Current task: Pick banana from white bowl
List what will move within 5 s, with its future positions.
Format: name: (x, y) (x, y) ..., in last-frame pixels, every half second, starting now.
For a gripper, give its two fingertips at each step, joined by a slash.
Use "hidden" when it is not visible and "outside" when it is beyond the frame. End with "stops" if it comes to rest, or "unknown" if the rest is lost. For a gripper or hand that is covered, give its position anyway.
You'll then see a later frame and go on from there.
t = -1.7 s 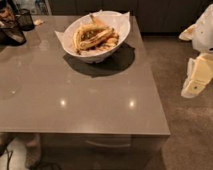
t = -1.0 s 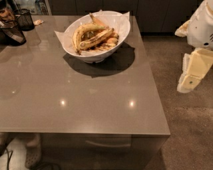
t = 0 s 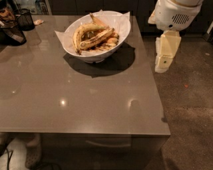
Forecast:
robot gripper: (160, 71)/(149, 22) (149, 56)/(137, 9) (143, 49)/(131, 2) (136, 43)/(124, 0) (120, 31)/(109, 0) (105, 28)/(95, 0) (101, 29)/(92, 4) (101, 32)/(92, 10) (100, 34)/(92, 15) (100, 35)/(93, 19) (101, 35)/(94, 23)

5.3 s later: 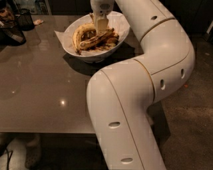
robot gripper: (101, 36)/(95, 26) (101, 37)/(96, 27) (102, 38)/(97, 28) (103, 38)/(97, 29) (103, 37)/(97, 28) (102, 38)/(96, 29) (102, 39)/(96, 30) (102, 40)/(96, 31) (103, 42)/(96, 33) (103, 43)/(96, 34) (103, 42)/(98, 36)

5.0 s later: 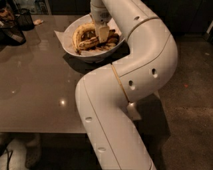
brown-spotted banana: (97, 40) (96, 41) (95, 40) (93, 37) (93, 36) (93, 34) (92, 32) (93, 33) (94, 36) (92, 45) (91, 55)
robot gripper: (103, 42)/(98, 36) (103, 43)/(99, 37) (102, 40)/(99, 34) (102, 36)/(98, 30) (103, 32)/(100, 26) (104, 28)/(101, 23) (105, 24)/(102, 19) (107, 25)/(104, 20) (110, 30)/(107, 24) (109, 39)/(106, 33) (108, 48)/(105, 42)

